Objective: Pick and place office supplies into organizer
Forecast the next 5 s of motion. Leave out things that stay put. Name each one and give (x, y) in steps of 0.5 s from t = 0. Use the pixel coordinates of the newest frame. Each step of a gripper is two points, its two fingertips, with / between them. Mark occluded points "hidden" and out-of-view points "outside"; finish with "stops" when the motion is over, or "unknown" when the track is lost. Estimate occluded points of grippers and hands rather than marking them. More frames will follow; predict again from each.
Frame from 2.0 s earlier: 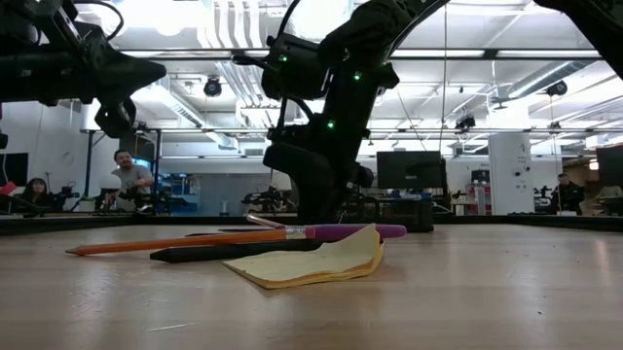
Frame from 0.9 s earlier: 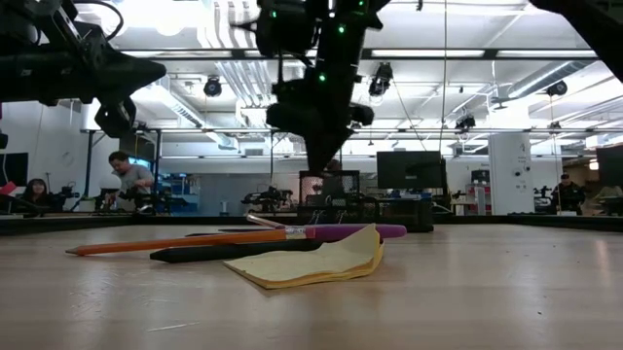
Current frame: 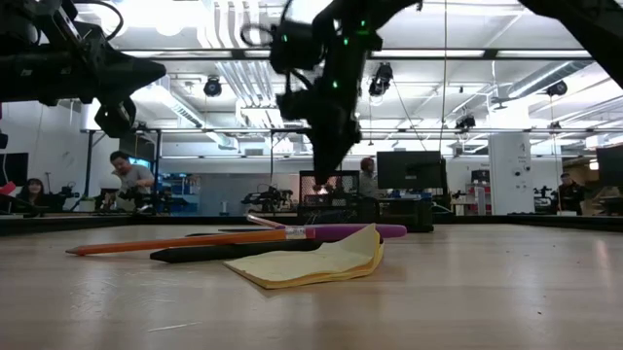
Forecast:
orange pencil: (275, 226) (275, 226) (275, 226) (280, 207) (318, 141) (333, 131) (348, 160) (343, 171) (337, 172) (315, 178) (311, 179)
purple-handled scissors: (326, 232) (326, 232) (326, 232) (352, 228) stops
left gripper: (165, 68)/(165, 73) (165, 68)/(165, 73) (165, 68)/(165, 73) (165, 68)/(165, 73) (163, 56)/(163, 61) (162, 50)/(162, 55) stops
right gripper: (318, 187)/(323, 185) (255, 210)/(279, 213) (258, 225)/(284, 225) (268, 207)/(280, 206) (313, 139)/(319, 139) (329, 123)/(335, 123) (343, 148)/(349, 148) (339, 150)/(345, 150) (327, 155)/(336, 155) (312, 150)/(335, 150) (292, 161)/(286, 153)

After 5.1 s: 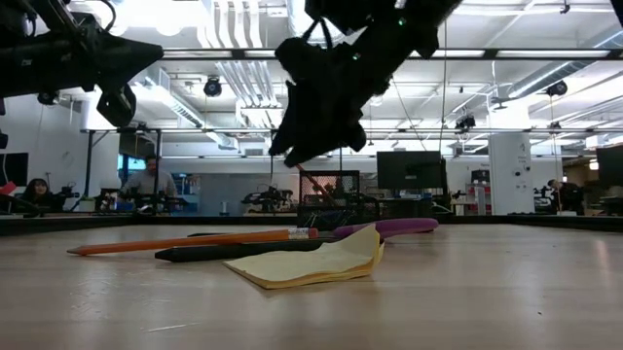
orange pencil: (196, 242) (196, 242) (196, 242) (196, 242) (196, 242) (196, 242) (194, 242) (193, 243) (206, 227) (279, 143) (322, 132)
left gripper: (162, 50)/(162, 55) (163, 51)/(163, 56) (163, 51)/(163, 56) (163, 51)/(163, 56) (163, 51)/(163, 56) (163, 51)/(163, 56) (163, 51)/(163, 56) (163, 51)/(163, 56) (162, 49)/(162, 54) (160, 39)/(160, 45) (159, 35)/(159, 41)
right gripper: (288, 164)/(274, 154) (259, 209)/(267, 201) (304, 196)/(300, 191) (267, 207)/(260, 201) (231, 211)/(209, 205) (174, 239)/(170, 232) (195, 238)/(175, 234) (206, 251)/(199, 241) (245, 227)/(238, 222) (319, 135)/(315, 127) (351, 118)/(347, 112)

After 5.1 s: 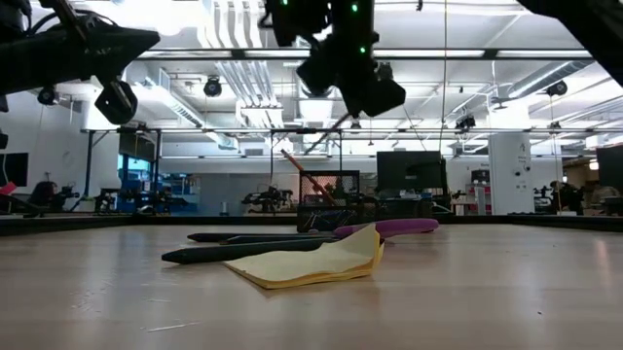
orange pencil: (329, 132) (344, 155) (351, 172) stops
purple-handled scissors: (352, 230) (352, 230) (352, 230) (352, 230) (353, 231) (354, 232) (356, 234) (356, 234) (356, 234) (356, 234) (368, 231)
right gripper: (356, 117)/(351, 112) (369, 134)/(364, 129) (375, 151)/(365, 149) (369, 154)/(357, 153) (368, 163)/(361, 158) (381, 193)/(372, 187) (395, 222)/(384, 216) (399, 232)/(385, 226) (398, 230)/(380, 224) (395, 237)/(379, 229) (398, 234)/(386, 229)

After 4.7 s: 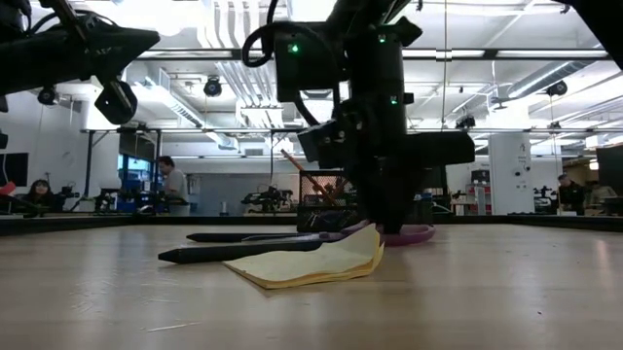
purple-handled scissors: (356, 234) (376, 228) (384, 156) (371, 126) (347, 88) (326, 27) (310, 24) (306, 72) (316, 109) (326, 133) (326, 148)
right gripper: (392, 239)/(379, 232) (401, 230)/(390, 227) (411, 160)/(405, 156) (393, 132)/(390, 127) (359, 93)/(357, 88) (326, 26)/(326, 25) (302, 10)/(302, 6) (292, 49)/(290, 41) (302, 86)/(300, 77) (313, 110)/(312, 102) (313, 125)/(313, 117)

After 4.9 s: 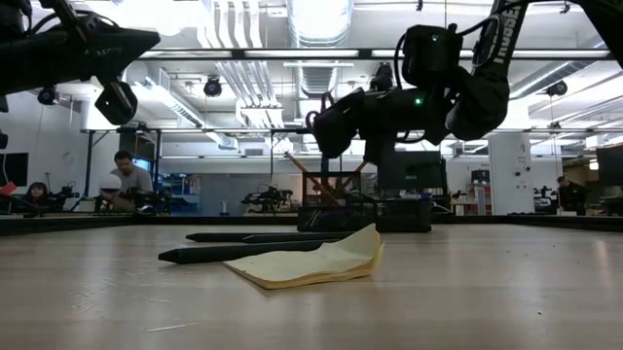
purple-handled scissors: (326, 148) (325, 149) (324, 149) (324, 150) (324, 155) (324, 162) stops
right gripper: (313, 124)/(313, 117) (311, 128)/(313, 119) (308, 131)/(313, 121) (303, 132)/(312, 120) (303, 136)/(319, 116) (301, 143)/(321, 115) (302, 150)/(321, 119) (314, 156)/(330, 124) (333, 160)/(345, 124) (315, 133)/(327, 86) (295, 92)/(306, 47)

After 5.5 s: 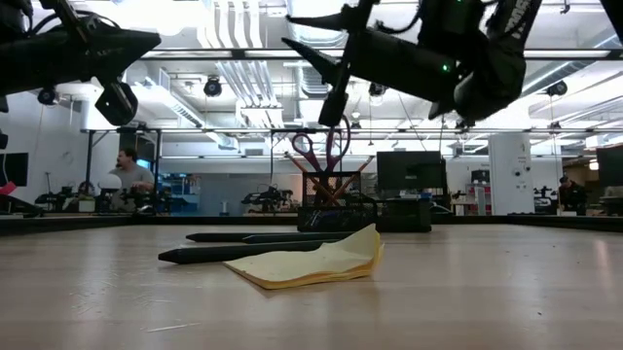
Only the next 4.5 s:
black pen: (309, 238) (309, 238) (309, 238) (309, 238) (307, 238) (304, 237) (304, 237) (327, 199) (350, 124) (356, 88)
right gripper: (282, 39)/(288, 19) (317, 119)/(326, 77) (355, 179)/(340, 168) (364, 204)/(344, 199) (362, 224)/(343, 219) (356, 239)/(343, 235) (352, 239)/(345, 235) (368, 198)/(361, 193) (379, 119)/(374, 114) (381, 81)/(376, 77)

